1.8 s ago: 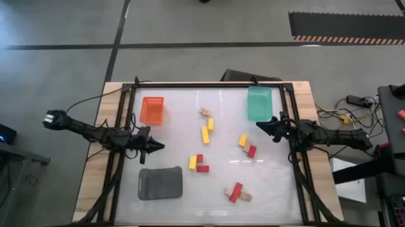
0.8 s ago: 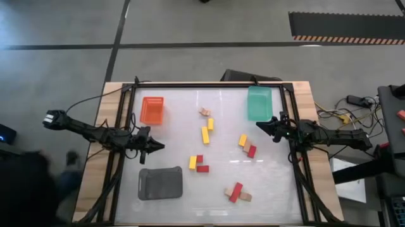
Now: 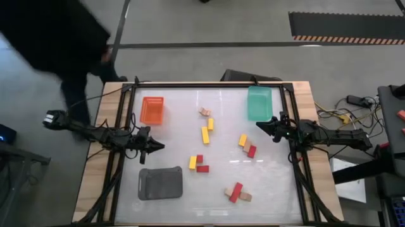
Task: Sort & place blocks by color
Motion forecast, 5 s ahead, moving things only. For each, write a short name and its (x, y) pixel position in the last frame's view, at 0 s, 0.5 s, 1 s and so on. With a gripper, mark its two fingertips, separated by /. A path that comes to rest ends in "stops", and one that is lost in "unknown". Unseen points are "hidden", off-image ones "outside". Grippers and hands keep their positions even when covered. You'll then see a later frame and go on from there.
robot's left gripper: (165, 148)/(165, 148) (166, 145)/(166, 145) (148, 125)/(148, 125) (140, 104)/(140, 104) (169, 96)/(169, 96) (194, 112)/(194, 112) (207, 130)/(207, 130) (208, 138)/(208, 138) (208, 134)/(208, 134) (204, 132)/(209, 132) (203, 134)/(210, 134)
robot's right gripper: (254, 126)/(254, 126) (259, 117)/(259, 117) (269, 104)/(268, 103) (266, 99)/(266, 98) (269, 95)/(269, 94) stops

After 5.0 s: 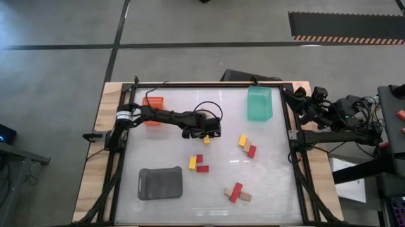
long yellow block: (206, 135) (204, 135) (201, 135) (202, 135) (202, 135) (201, 135) (201, 135) (198, 132) (189, 144) (178, 162) hidden
robot's left gripper: (203, 134)/(210, 134) (198, 135)/(206, 135) (197, 135)/(204, 135) (197, 131)/(205, 132) (197, 132)/(205, 133) (196, 133)/(203, 134) (196, 134)/(200, 134) (197, 131)/(201, 132) (192, 136)/(195, 138) (173, 167)/(174, 172) (166, 176)/(165, 182)

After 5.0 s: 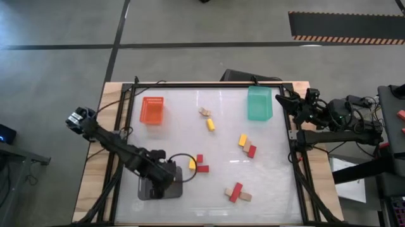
robot's left gripper: (166, 176)/(165, 182) (163, 174)/(164, 180) (165, 174)/(165, 179) (167, 176)/(167, 181) (166, 175)/(166, 181) (167, 176)/(167, 182) (166, 174)/(166, 184) (167, 177)/(167, 186) (171, 146)/(173, 155) (168, 120)/(172, 128) (168, 120)/(173, 128)
robot's right gripper: (264, 100)/(264, 100) (263, 101)/(263, 100) (256, 104)/(256, 103) (254, 104)/(255, 103) (254, 104)/(255, 104) (254, 104)/(255, 104) (254, 104)/(255, 104) (246, 116)/(246, 117) (244, 156)/(245, 156) (254, 157)/(255, 158) (249, 148)/(250, 148)

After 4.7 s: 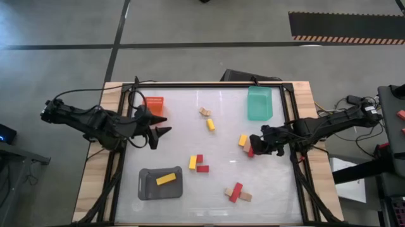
robot's right gripper: (252, 153)/(254, 154) (250, 145)/(251, 145) (252, 152)/(254, 151) (248, 154)/(257, 153) (247, 156)/(257, 154) (250, 156)/(258, 154) (252, 156)/(260, 154) (255, 155)/(260, 154) (255, 141)/(259, 141) (247, 116)/(252, 116) (253, 103)/(257, 103)

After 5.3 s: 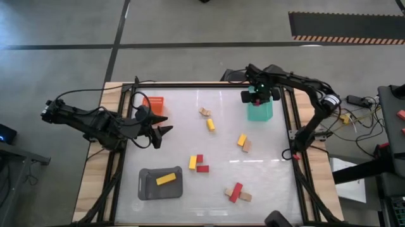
robot's left gripper: (168, 118)/(173, 126) (168, 118)/(173, 126) (168, 119)/(173, 126) (173, 118)/(177, 125) (191, 117)/(195, 125) (200, 102)/(206, 106) (209, 106)/(213, 112) (203, 107)/(202, 115) (205, 107)/(203, 115) (206, 107)/(204, 114) (209, 104)/(206, 111)
robot's right gripper: (254, 104)/(258, 104) (254, 107)/(259, 106) (254, 103)/(262, 102) (255, 101)/(261, 100) (251, 98)/(255, 95) (251, 98)/(255, 94) (251, 97)/(255, 94) (250, 101)/(254, 100) stops

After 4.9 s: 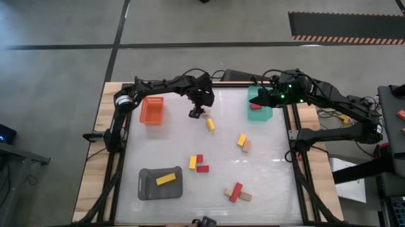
robot's left gripper: (208, 105)/(205, 112) (205, 109)/(203, 116) (207, 108)/(204, 115) (206, 110)/(204, 116) (205, 112)/(205, 113) (204, 111)/(204, 111) (204, 107)/(204, 109) (207, 105)/(205, 114) (206, 106)/(205, 115) (204, 107)/(204, 111) (200, 93)/(202, 97)

